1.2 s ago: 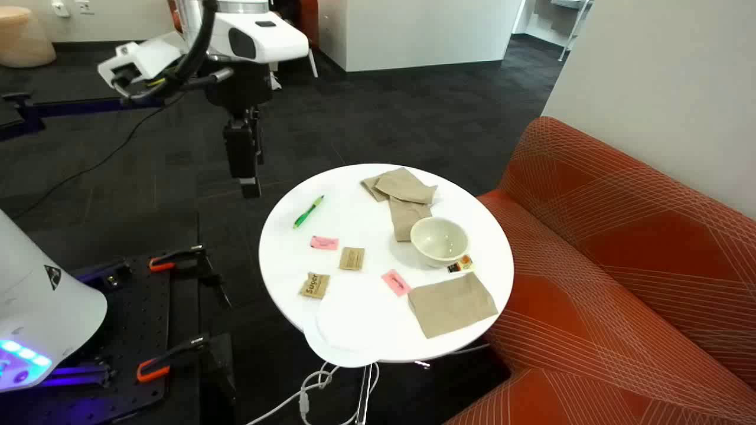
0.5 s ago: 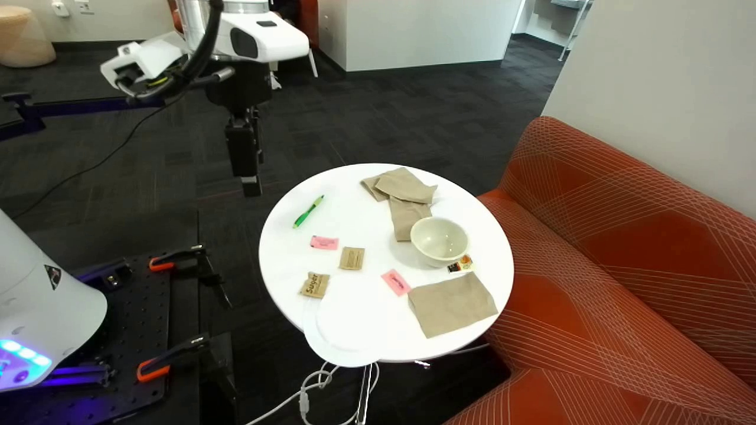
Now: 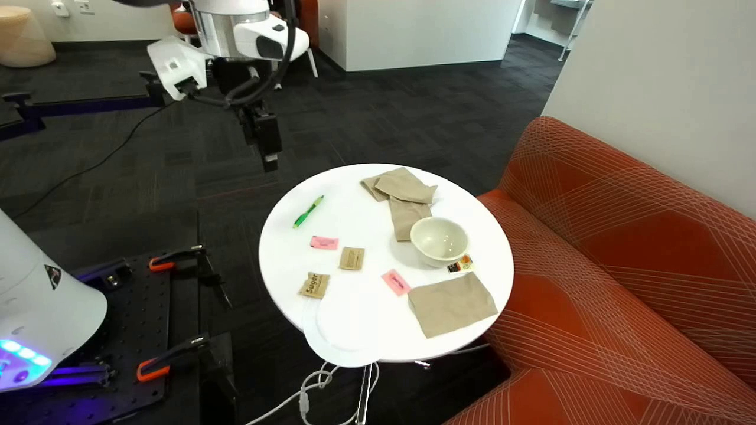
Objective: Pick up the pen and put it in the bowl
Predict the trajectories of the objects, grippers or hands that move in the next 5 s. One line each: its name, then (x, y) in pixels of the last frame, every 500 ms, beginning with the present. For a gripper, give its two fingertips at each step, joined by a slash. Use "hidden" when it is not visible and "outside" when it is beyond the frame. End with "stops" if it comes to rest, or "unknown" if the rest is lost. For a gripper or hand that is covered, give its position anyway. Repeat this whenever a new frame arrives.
green pen: (308, 211) (308, 211) (308, 211) (308, 211) (308, 211) (308, 211) (308, 211) (309, 212) (316, 214) (356, 194) (397, 174)
gripper: (273, 169)/(255, 144) (281, 162)/(253, 143) (285, 182)/(255, 169) (296, 196)/(264, 186) (319, 199)/(289, 189) (328, 206)/(298, 196) (330, 209)/(303, 200) (326, 208)/(316, 204) (327, 207)/(324, 205) (370, 183)/(367, 181) (414, 162)/(409, 161)

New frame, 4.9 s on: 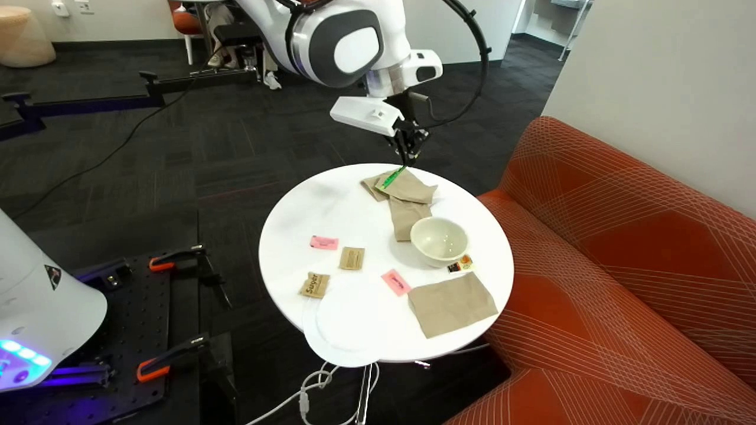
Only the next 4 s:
green pen: (397, 174) (405, 176) (419, 181) (445, 193) (448, 204) (450, 214) (450, 226) (448, 236) (450, 235)
gripper: (413, 163)/(408, 162) (413, 163)/(409, 162) (436, 168)/(432, 167) (460, 181)/(456, 180) (467, 198)/(463, 196) (468, 209)/(464, 207) (467, 214)/(463, 212) (473, 223)/(455, 213) (482, 212)/(450, 196)

